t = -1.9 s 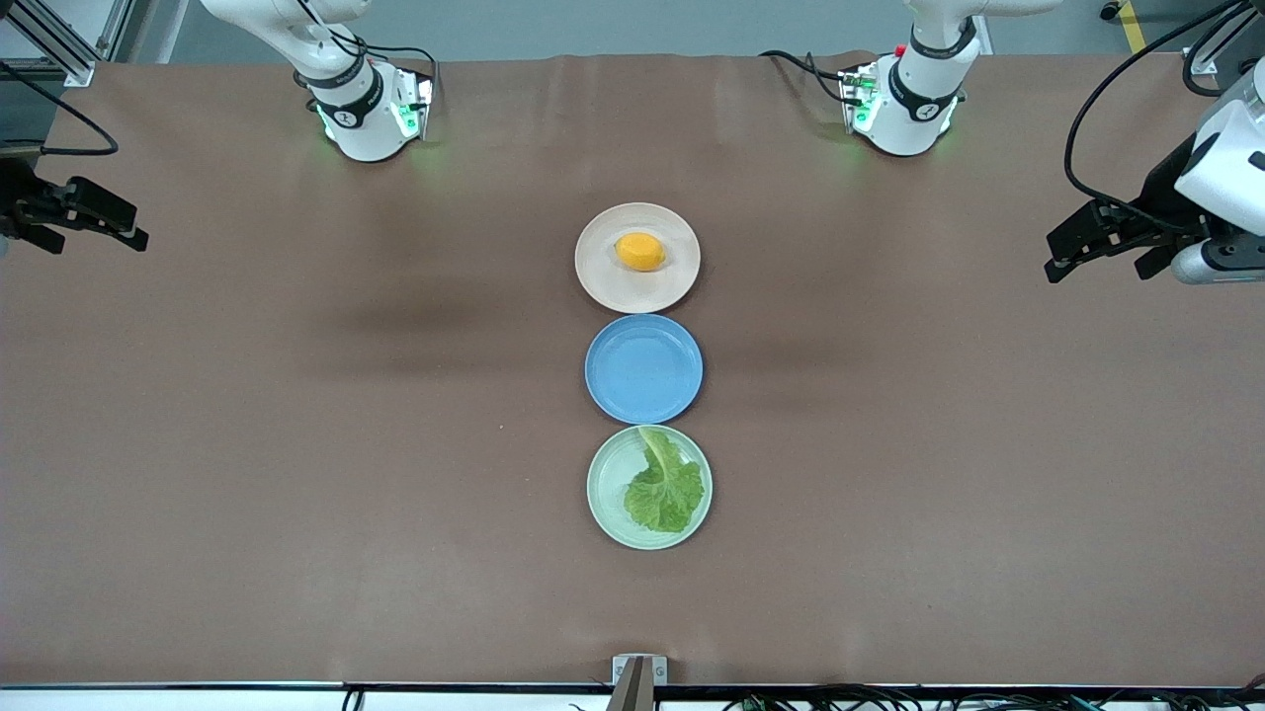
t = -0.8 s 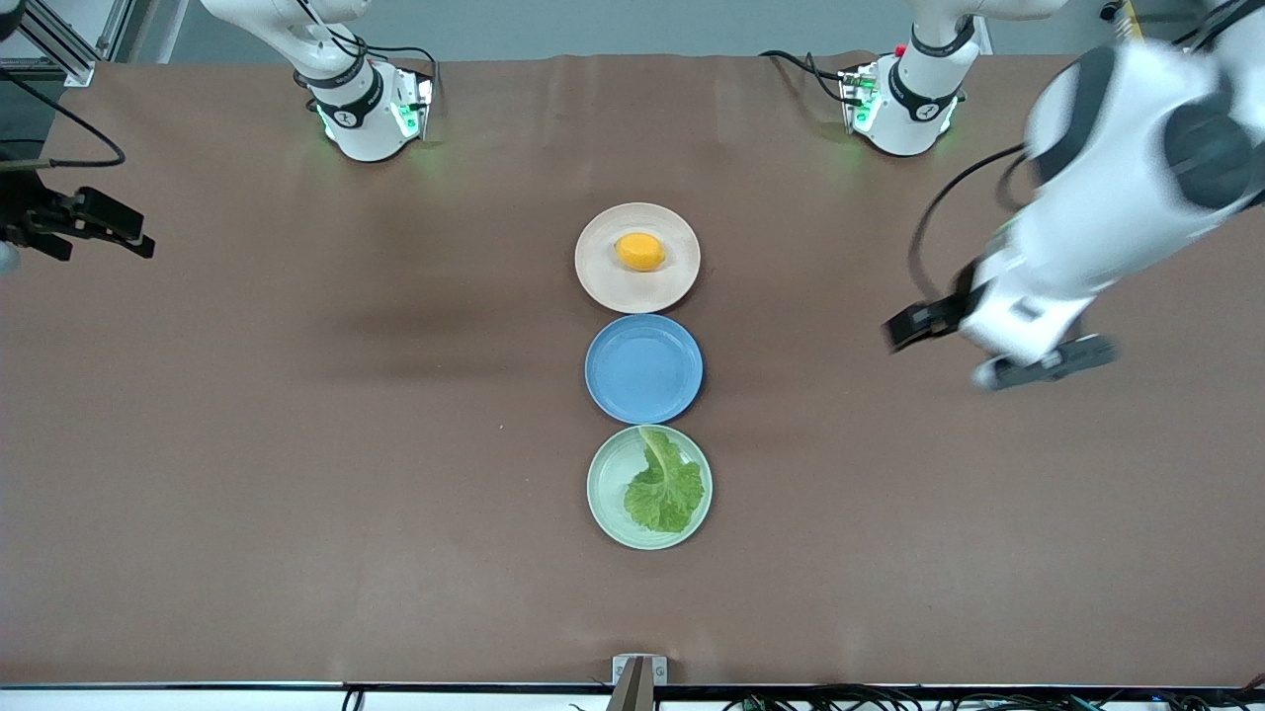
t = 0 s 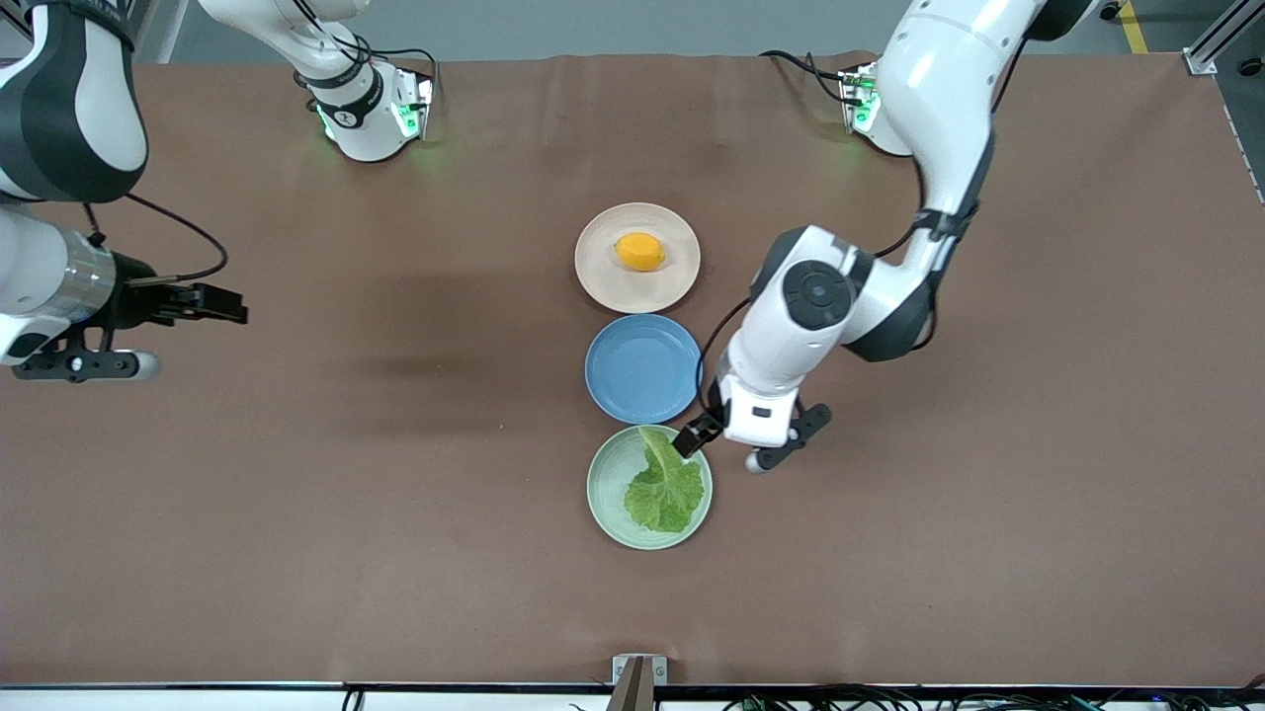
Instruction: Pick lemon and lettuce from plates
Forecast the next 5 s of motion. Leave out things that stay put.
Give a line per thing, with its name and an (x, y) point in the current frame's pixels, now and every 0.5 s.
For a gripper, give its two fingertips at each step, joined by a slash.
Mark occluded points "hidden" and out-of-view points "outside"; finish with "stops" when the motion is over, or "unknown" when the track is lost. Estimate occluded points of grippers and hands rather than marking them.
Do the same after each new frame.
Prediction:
green lettuce leaf: (664, 486) (664, 486) (664, 486) (664, 486) (662, 488) (658, 494) (660, 492) (654, 504) (678, 499) (804, 424) (888, 359)
robot's left gripper: (685, 453)/(728, 420) (668, 488)/(693, 447) (662, 491)/(683, 450) (661, 491)/(682, 450) (662, 492)/(679, 457) (664, 486)/(674, 467) (667, 479)/(669, 476) (661, 491)/(663, 488) (683, 486)/(684, 483) (829, 405)/(832, 402) (913, 347)/(917, 345)
robot's right gripper: (177, 318)/(244, 316) (370, 276)/(439, 278) (556, 224)/(620, 229) (604, 212)/(664, 213) (617, 240)/(671, 242) (620, 240)/(671, 240) (619, 247)/(668, 248) (615, 251)/(664, 252) (613, 257)/(661, 257) stops

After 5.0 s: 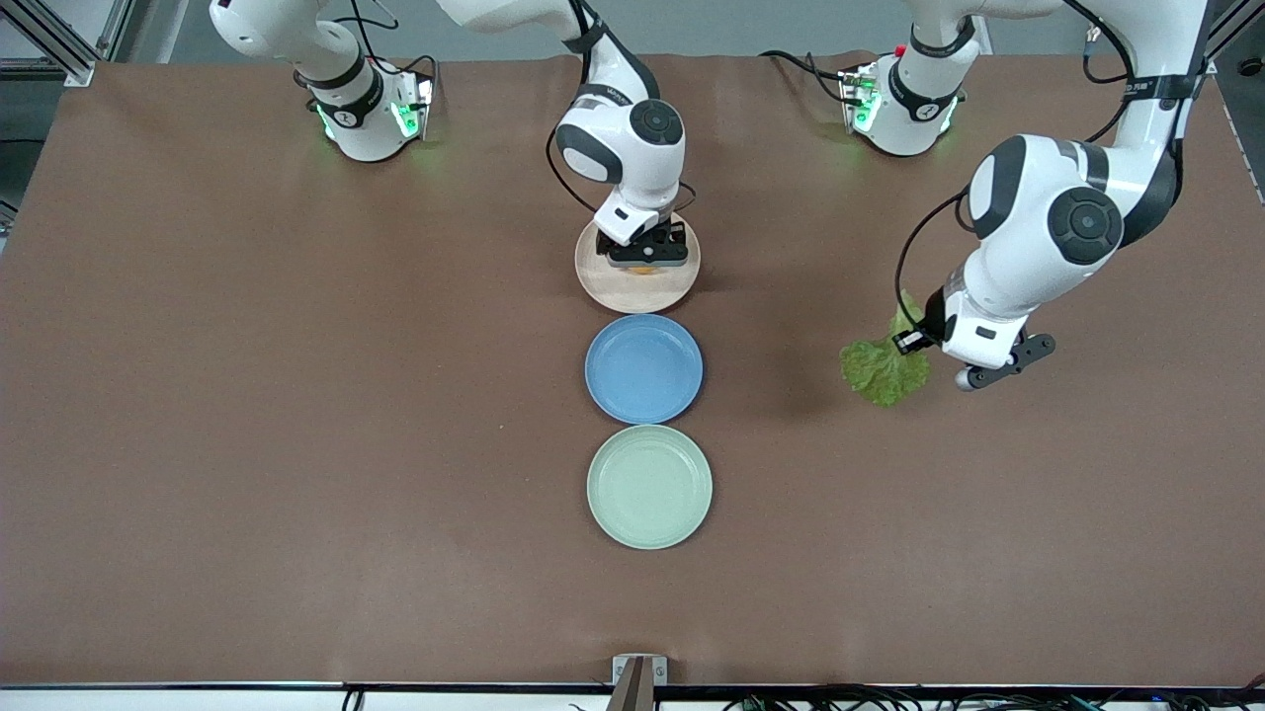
yellow lemon: (642, 255) (642, 255) (642, 255) (643, 255) (636, 263) (569, 295) (501, 327) (441, 348) (387, 360) (340, 371) (359, 366)
green lettuce leaf: (885, 361) (915, 342) stops
robot's left gripper: (908, 350)/(911, 348) (937, 337)/(941, 336) (931, 347)/(935, 346) (925, 355)/(941, 354) (954, 316)/(1009, 313) (1046, 262)/(1113, 257) (1125, 233)/(1208, 229) (1123, 259)/(1207, 257) stops
robot's right gripper: (614, 262)/(662, 261) (619, 258)/(666, 253) (620, 260)/(664, 252) (616, 258)/(661, 251) (620, 255)/(654, 249) (600, 276)/(636, 273) (513, 323)/(554, 324) (404, 349)/(444, 350) (322, 365)/(361, 364) (319, 365)/(357, 363) (344, 361)/(381, 357)

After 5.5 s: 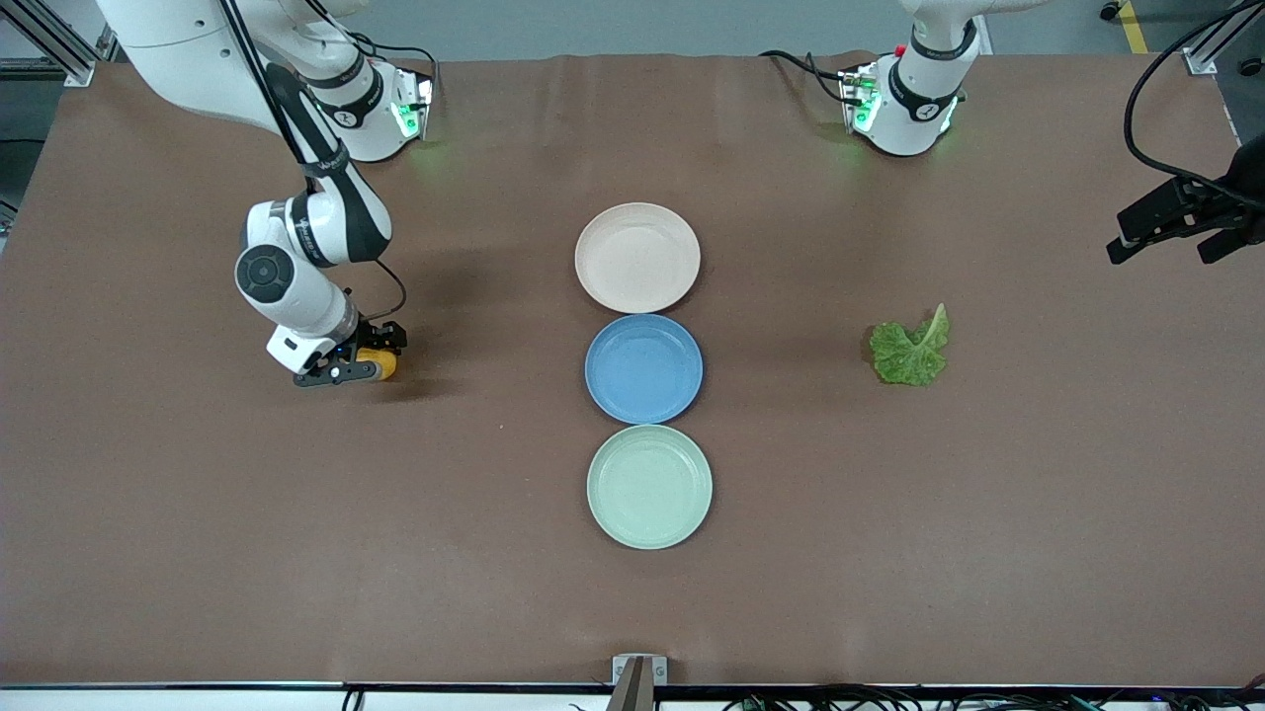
robot's right gripper: (350, 357)/(393, 351) (278, 341)/(340, 334) (175, 326)/(248, 324) (115, 331)/(190, 332) (99, 322)/(175, 323) (84, 285)/(160, 287) (89, 239)/(167, 238) (90, 240)/(168, 240) (82, 241)/(160, 242) (81, 247)/(159, 248) (79, 253)/(157, 253)

